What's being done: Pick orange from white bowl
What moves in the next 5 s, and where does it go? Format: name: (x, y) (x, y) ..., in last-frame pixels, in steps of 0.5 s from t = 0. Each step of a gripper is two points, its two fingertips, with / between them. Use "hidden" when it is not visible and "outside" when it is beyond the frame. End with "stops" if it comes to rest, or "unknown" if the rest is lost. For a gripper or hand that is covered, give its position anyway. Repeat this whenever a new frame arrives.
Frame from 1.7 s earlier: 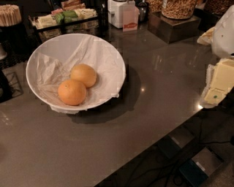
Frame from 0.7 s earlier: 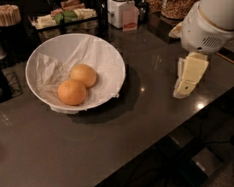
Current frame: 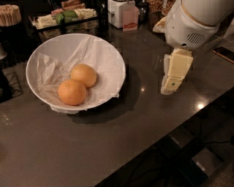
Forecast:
robot gripper with cream fingers: (154, 30)/(163, 92) (138, 31)/(154, 91) (127, 31)/(148, 90) (118, 32)/(145, 90) (109, 33)/(141, 90) (88, 39)/(122, 92) (75, 40)/(111, 91) (69, 40)/(104, 90) (68, 45)/(103, 92) (66, 50)/(101, 95) (63, 54)/(97, 97)

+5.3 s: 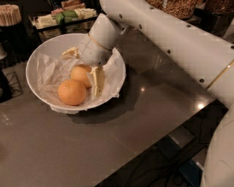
robot gripper with cream fingers: (61, 57)/(94, 98) (62, 61)/(91, 98) (62, 63)/(89, 98) (61, 60)/(92, 98) (59, 61)/(90, 99) (56, 65)/(86, 100) (57, 69)/(82, 100) (54, 72)/(80, 103) (52, 75)/(79, 107) (51, 83)/(75, 107) (53, 88)/(71, 106)

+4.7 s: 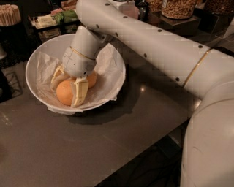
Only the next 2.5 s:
orange: (70, 93) (69, 93) (69, 93) (68, 92) (65, 89) (80, 79)
robot gripper with cream fingers: (52, 87)/(73, 107) (53, 88)/(71, 106) (53, 89)/(71, 106) (52, 89)/(70, 106) (46, 85)/(68, 104) (60, 74)/(83, 97)

